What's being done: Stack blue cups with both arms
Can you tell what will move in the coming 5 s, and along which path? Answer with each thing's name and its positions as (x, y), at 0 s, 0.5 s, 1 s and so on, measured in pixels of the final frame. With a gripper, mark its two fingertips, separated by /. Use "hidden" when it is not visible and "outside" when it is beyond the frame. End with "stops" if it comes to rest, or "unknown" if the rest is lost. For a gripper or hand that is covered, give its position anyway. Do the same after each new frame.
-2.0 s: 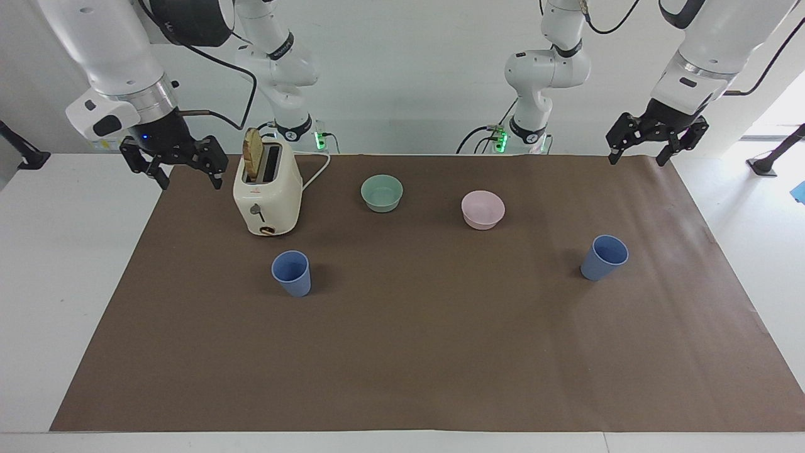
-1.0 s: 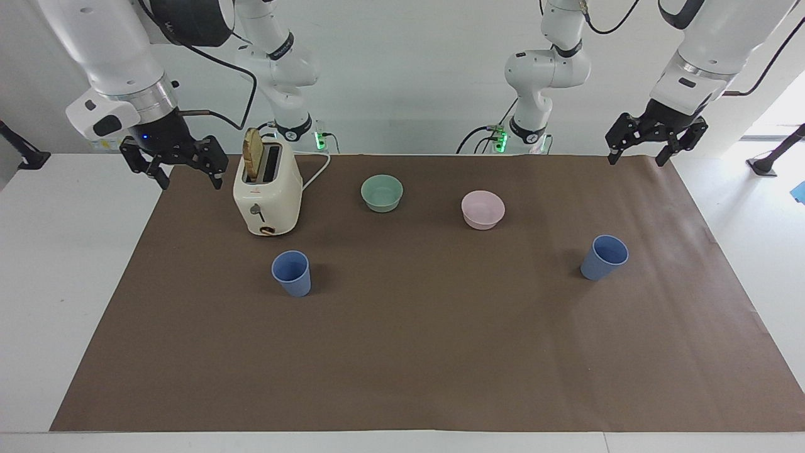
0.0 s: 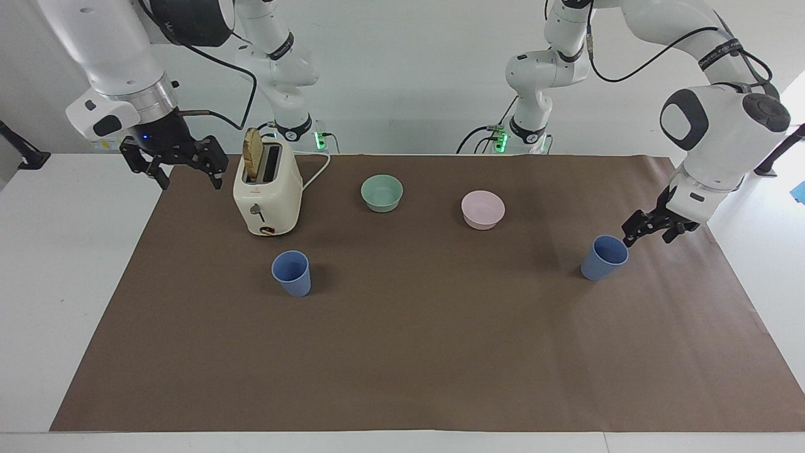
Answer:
blue cup: (605, 257) (605, 257) (605, 257) (608, 258) (611, 258) (535, 251) (466, 243) (434, 266) stops
robot's left gripper: (632, 243)/(668, 239) (623, 249)/(657, 245) (610, 251)/(641, 247) (620, 254)/(631, 253) (636, 251)/(638, 250) (551, 243)/(553, 243) (475, 240)/(477, 240) (450, 261)/(451, 261) (444, 265)/(446, 265) (454, 271)/(483, 265) (522, 248)/(562, 242)

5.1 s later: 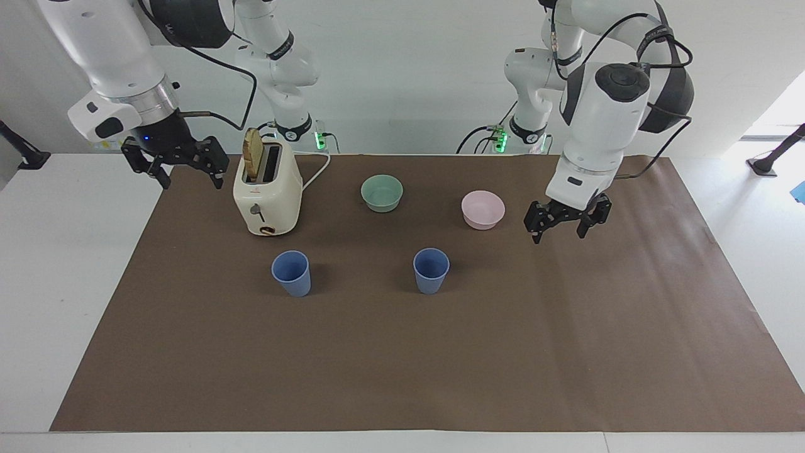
blue cup: (292, 273) (292, 273) (292, 273) (292, 273) (292, 273) (299, 271) (336, 242) (391, 223) (434, 219) (432, 238) (429, 244)
robot's left gripper: (537, 242)/(578, 237) (578, 211)/(622, 209) (603, 185)/(649, 186) (599, 178)/(645, 179) (606, 170)/(652, 170) (614, 162)/(660, 162) (613, 160)/(658, 160) stops
robot's right gripper: (168, 185)/(217, 185) (215, 219)/(259, 216) (245, 258)/(284, 254) (252, 271)/(289, 268) (265, 275)/(283, 273) (279, 271)/(281, 271) (314, 241)/(316, 240) (379, 214)/(382, 214) (413, 216)/(415, 216) (410, 236)/(412, 236) (409, 242)/(411, 242)

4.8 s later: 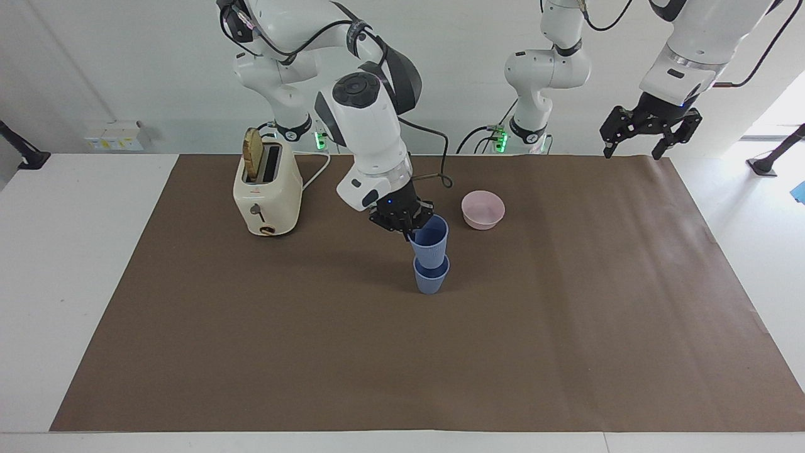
blue cup: (429, 242) (430, 247) (429, 254) (430, 262) stops
robot's right gripper: (408, 239)/(410, 239) (410, 245)/(412, 245) (410, 254)/(412, 253) (404, 256)/(415, 255) (389, 256)/(426, 255) (352, 266)/(391, 268) (296, 263)/(338, 263) (239, 226)/(285, 224) (211, 200)/(259, 199) (202, 192)/(250, 192) (185, 190)/(233, 191)

